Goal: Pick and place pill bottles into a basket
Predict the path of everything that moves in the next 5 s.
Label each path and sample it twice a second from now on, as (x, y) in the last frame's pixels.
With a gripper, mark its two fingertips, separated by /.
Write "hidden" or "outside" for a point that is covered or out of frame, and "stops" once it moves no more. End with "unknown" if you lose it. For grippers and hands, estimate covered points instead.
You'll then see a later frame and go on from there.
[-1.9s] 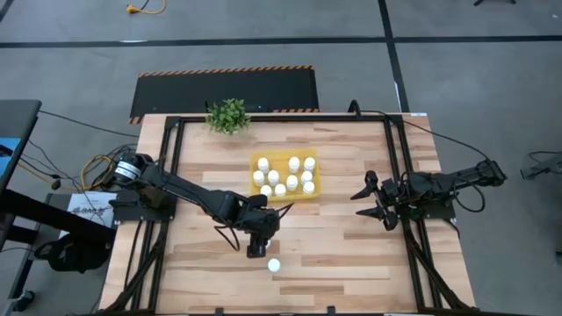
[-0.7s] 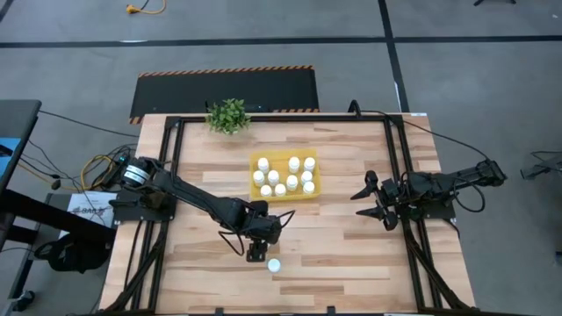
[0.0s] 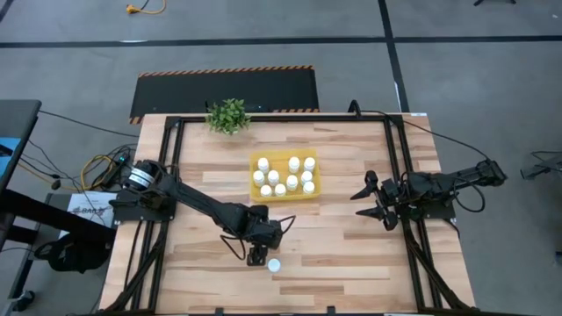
robot's left gripper: (268, 233)/(267, 248) (266, 232)/(266, 248) (266, 234)/(266, 245) (266, 231)/(265, 241) (280, 195)/(279, 206) (282, 156)/(283, 166) (279, 145)/(279, 154) (278, 152)/(279, 161) (280, 157)/(280, 165) stops

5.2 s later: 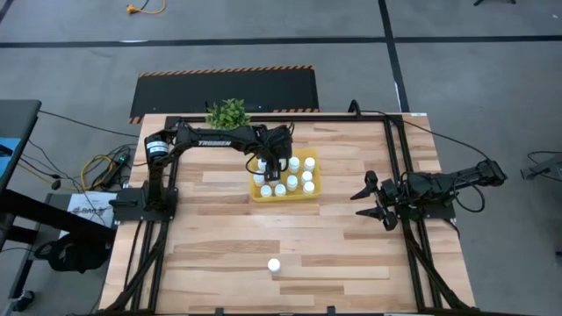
robot's left gripper: (279, 157)/(280, 166) (280, 157)/(280, 167) (282, 157)/(282, 168) (286, 154)/(286, 164) (283, 141)/(282, 153) (282, 185)/(279, 198) (279, 235)/(280, 250) (279, 245)/(280, 259) (280, 251)/(280, 266) (276, 254)/(277, 269) (276, 254)/(277, 269)

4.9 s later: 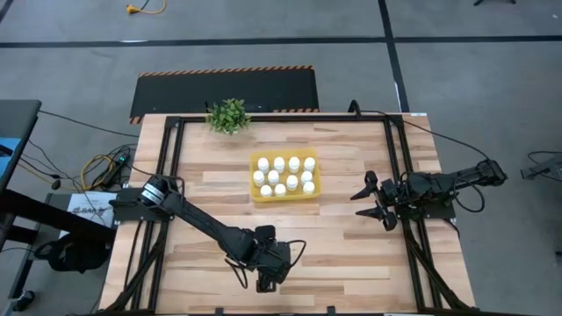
robot's left gripper: (276, 254)/(277, 269) (277, 257)/(277, 272) (276, 258)/(277, 272) (276, 257)/(276, 271) (276, 259)/(276, 269) (275, 260)/(275, 270) (278, 251)/(277, 262) (292, 204)/(292, 214) (290, 155)/(291, 164) (287, 147)/(288, 155) (288, 152)/(290, 161)

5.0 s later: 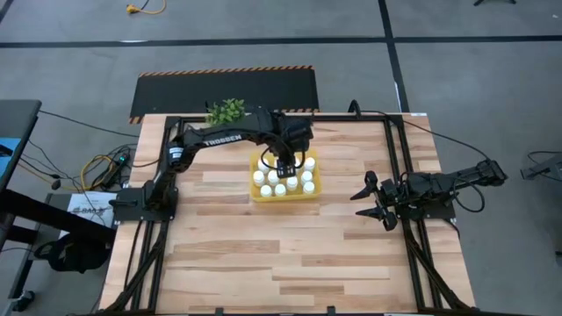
white pill bottle: (294, 160) (295, 162) (294, 163) (293, 163) (291, 163) (287, 158) (270, 141) (237, 129) (261, 140) (283, 154) (284, 164)
robot's left gripper: (288, 151)/(290, 160) (292, 156)/(293, 165) (288, 157)/(290, 166) (283, 157)/(285, 166) (281, 156)/(283, 164) (274, 148)/(277, 158) (272, 136)/(274, 145) (229, 117)/(234, 126) (255, 132)/(260, 140) (282, 148)/(285, 156) (284, 159)/(286, 167)

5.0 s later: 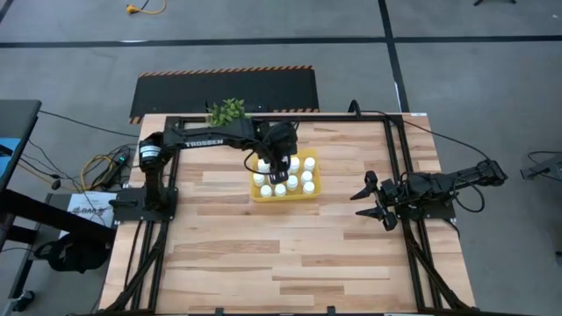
white pill bottle: (284, 165) (284, 166) (284, 167) (285, 168) (286, 169) (289, 170) (290, 171) (290, 171) (291, 172) (290, 174) (288, 176)
robot's left gripper: (284, 160)/(286, 168) (284, 159)/(285, 168) (283, 162)/(284, 171) (284, 164)/(286, 173) (284, 163)/(285, 171) (286, 165)/(288, 173) (287, 166)/(288, 174) (288, 166)/(289, 174) (287, 171)/(289, 179) stops

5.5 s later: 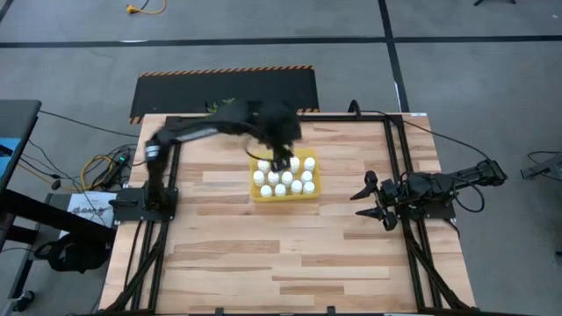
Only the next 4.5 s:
robot's left gripper: (291, 147)/(292, 157) (257, 152)/(257, 163) (226, 187)/(222, 197) (226, 194)/(223, 204) (228, 196)/(226, 206) (227, 197)/(225, 207) (220, 190)/(218, 201) stops

